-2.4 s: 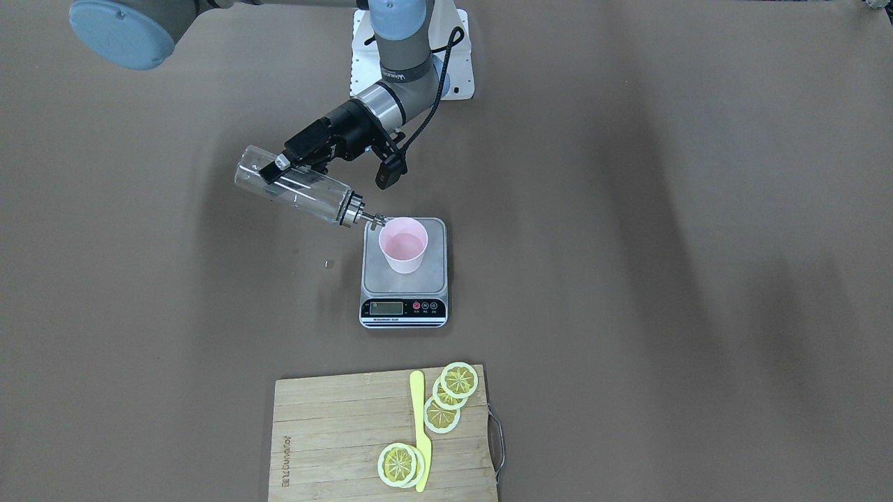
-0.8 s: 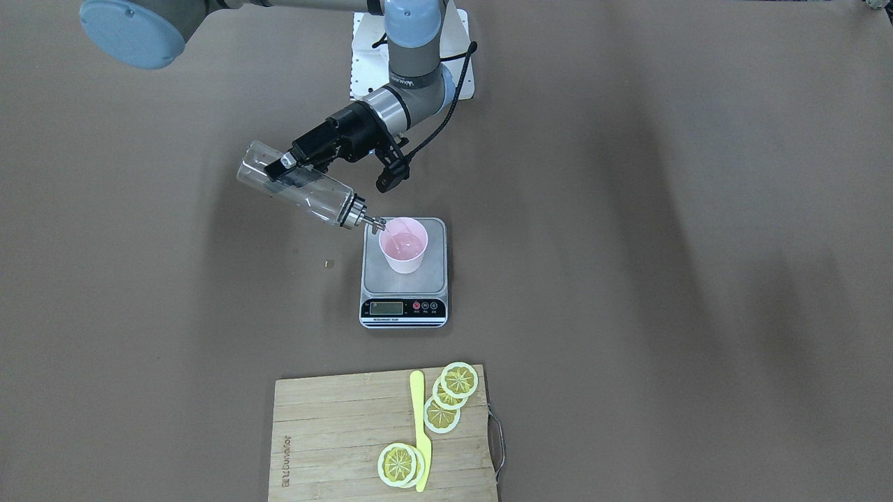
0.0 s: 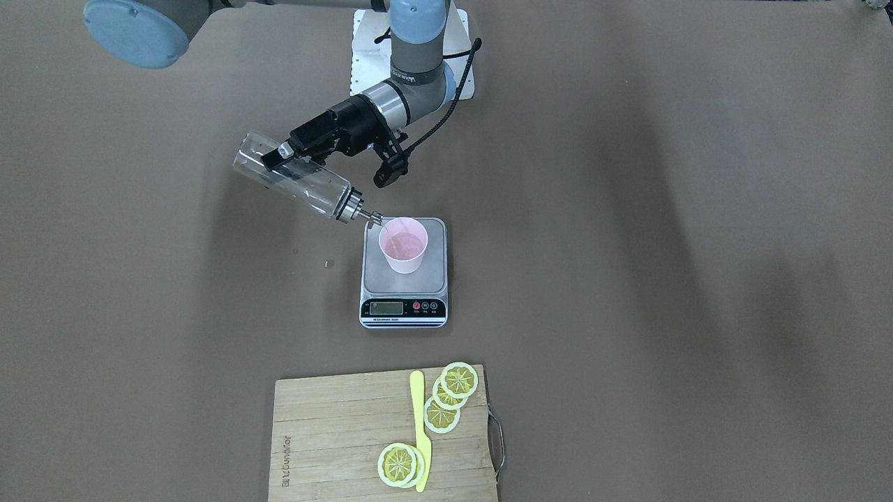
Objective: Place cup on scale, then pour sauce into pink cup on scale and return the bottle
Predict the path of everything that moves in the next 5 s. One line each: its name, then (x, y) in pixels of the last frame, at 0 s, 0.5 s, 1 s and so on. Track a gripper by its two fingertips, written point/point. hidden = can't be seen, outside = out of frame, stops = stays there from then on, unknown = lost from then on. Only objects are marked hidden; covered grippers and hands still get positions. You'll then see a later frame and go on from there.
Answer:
clear glass bottle with metal spout: (301, 181) (303, 179) (304, 177) (304, 176) (305, 175) (306, 174) (307, 173) (309, 173) (307, 173) (287, 175) (262, 176)
black two-finger gripper: (266, 162)/(278, 176) (269, 160)/(280, 174) (269, 157)/(280, 172) (269, 155)/(280, 170) (271, 153)/(281, 170) (272, 152)/(281, 170) (273, 151)/(282, 171) (273, 152)/(282, 178) (267, 155)/(278, 184) (241, 163)/(263, 190) (214, 169)/(246, 196)

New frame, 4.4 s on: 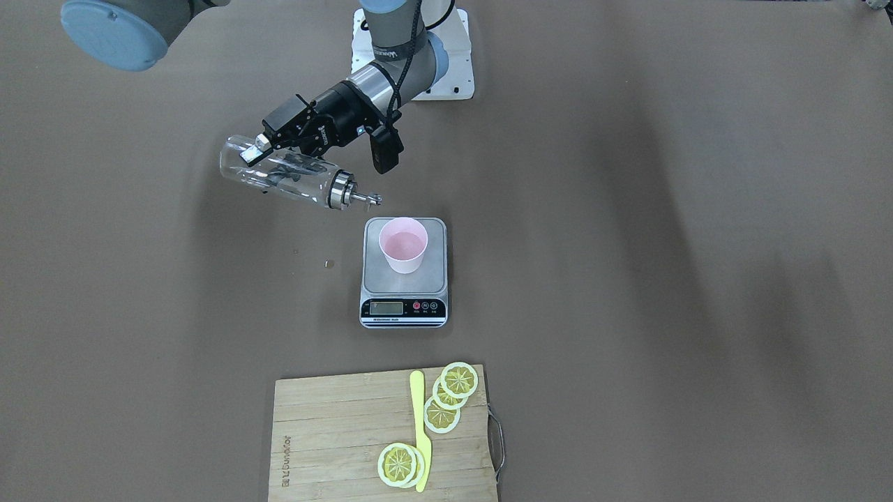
clear glass bottle with metal spout: (290, 174) (265, 176) (240, 178) (204, 199) (165, 226) (143, 246) (123, 264) (104, 282) (98, 279) stops
black two-finger gripper: (244, 162)/(265, 190) (217, 169)/(248, 195) (190, 176)/(230, 201) (156, 206)/(210, 217) (120, 242)/(190, 237) (111, 266)/(176, 257) (106, 287)/(162, 278) (101, 307)/(149, 298) (93, 304)/(142, 297) (85, 301)/(134, 295) (85, 299)/(135, 294)

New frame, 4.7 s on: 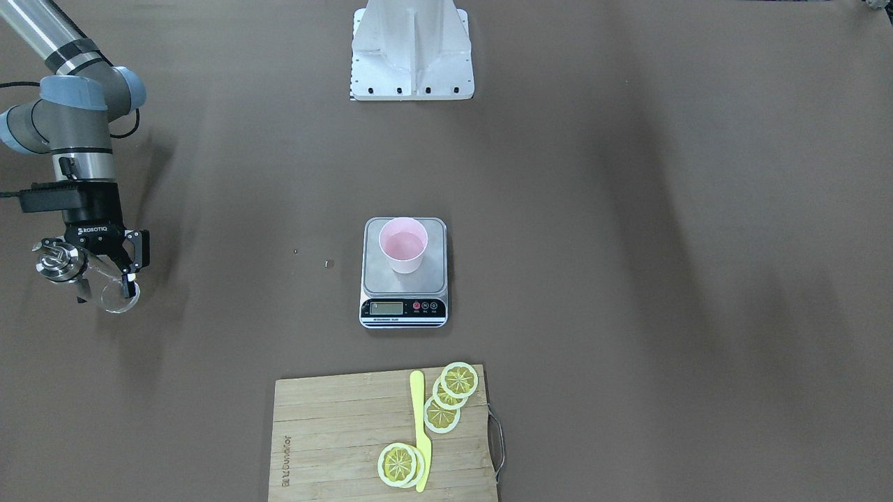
clear glass bottle with metal spout: (88, 276) (97, 275) (105, 274) stops
black two-finger gripper: (81, 300)/(131, 294) (89, 299)/(138, 293) (97, 297)/(145, 292) (101, 297)/(148, 291) (98, 293)/(152, 289) (88, 283)/(160, 283) (95, 266)/(166, 263) (94, 249)/(162, 243) (76, 232)/(141, 224) (58, 215)/(120, 205) outside

